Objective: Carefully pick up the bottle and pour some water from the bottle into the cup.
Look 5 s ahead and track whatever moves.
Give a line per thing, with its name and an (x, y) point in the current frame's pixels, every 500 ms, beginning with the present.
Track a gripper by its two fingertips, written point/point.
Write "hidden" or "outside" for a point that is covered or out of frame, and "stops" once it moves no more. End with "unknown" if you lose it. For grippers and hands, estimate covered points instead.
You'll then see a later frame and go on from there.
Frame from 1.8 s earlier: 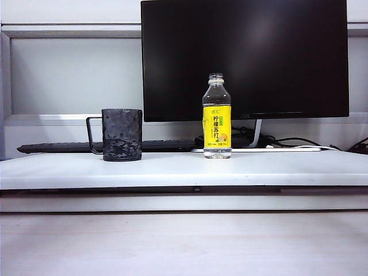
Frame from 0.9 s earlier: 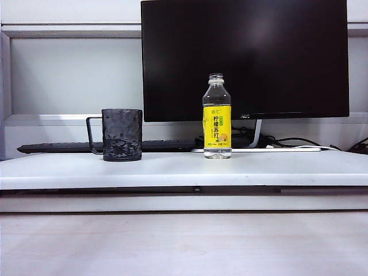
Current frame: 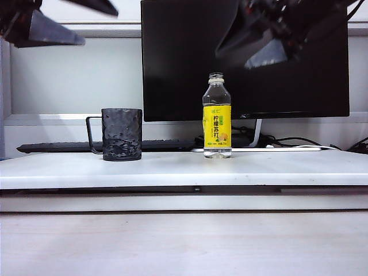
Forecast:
clear bottle with yellow label: (217, 118) (217, 118) (216, 118) (215, 118) (209, 118) (203, 118) (202, 93) (202, 63) (194, 65) (181, 83) (171, 98)
robot's left gripper: (84, 43)/(117, 15) (83, 72)/(119, 56) (89, 72)/(125, 53) (88, 78)/(124, 59) (88, 78)/(124, 59) (86, 85)/(122, 67) (85, 89)/(121, 70) (85, 87)/(121, 69) (83, 55)/(119, 33) (81, 30)/(116, 7) (78, 27)/(113, 4)
robot's right gripper: (214, 52)/(244, 67) (209, 88)/(239, 96) (206, 109)/(237, 110) (204, 115)/(234, 112) (186, 119)/(217, 120) (187, 124)/(216, 125) (194, 120)/(209, 121) (195, 54)/(210, 54) (201, 65)/(216, 59) (178, 96)/(188, 82) (174, 106)/(180, 90)

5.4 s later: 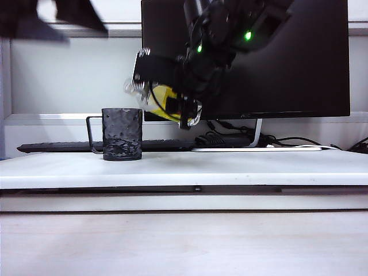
clear bottle with yellow label: (164, 102) (165, 100) (166, 98) (167, 96) (165, 93) (161, 88) (162, 92) (162, 95) (161, 94) (164, 88) (176, 72)
robot's left gripper: (69, 44)/(107, 35) (60, 86)/(99, 86) (75, 83)/(111, 79) (88, 84)/(123, 78) (92, 84)/(127, 78) (92, 84)/(126, 78) (92, 84)/(126, 78) (91, 84)/(126, 78) (91, 84)/(126, 78) (91, 84)/(126, 78) (84, 61)/(120, 53)
robot's right gripper: (169, 113)/(171, 95) (171, 111)/(172, 92) (173, 105)/(172, 86) (176, 100)/(173, 81) (174, 103)/(171, 85) (168, 96)/(166, 78) (168, 99)/(166, 81) (168, 99)/(165, 81) (169, 99)/(165, 81) (171, 97)/(173, 80) (181, 84)/(192, 70)

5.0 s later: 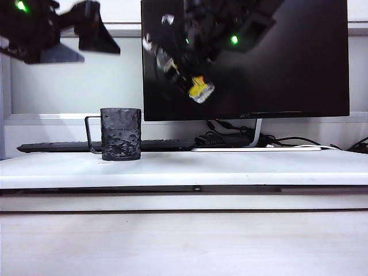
clear bottle with yellow label: (177, 71) (187, 41) hidden (234, 40) (217, 92) (211, 110) (210, 116) stops
robot's left gripper: (83, 59)/(119, 50) outside outside outside (34, 4)/outside (34, 8)/outside (33, 15)/outside (33, 16)/outside (33, 16)/outside (33, 16)/(75, 0) (33, 12)/outside
robot's right gripper: (181, 82)/(193, 69) outside outside (229, 57)/(250, 54) (204, 106)/(224, 104) (203, 120)/(222, 120) (201, 126)/(220, 128) (200, 127)/(219, 129) (198, 128)/(221, 129) (193, 130)/(228, 129) (193, 104)/(232, 102)

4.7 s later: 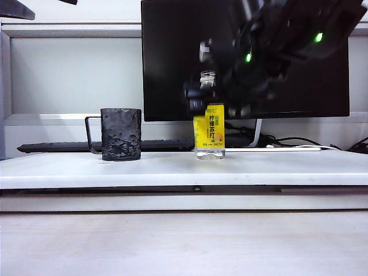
robot's left gripper: (33, 16)/(75, 0) outside outside outside outside outside outside outside outside outside outside
robot's right gripper: (192, 117)/(229, 116) (201, 67)/(242, 67) outside outside (352, 17)/outside outside outside outside outside outside outside

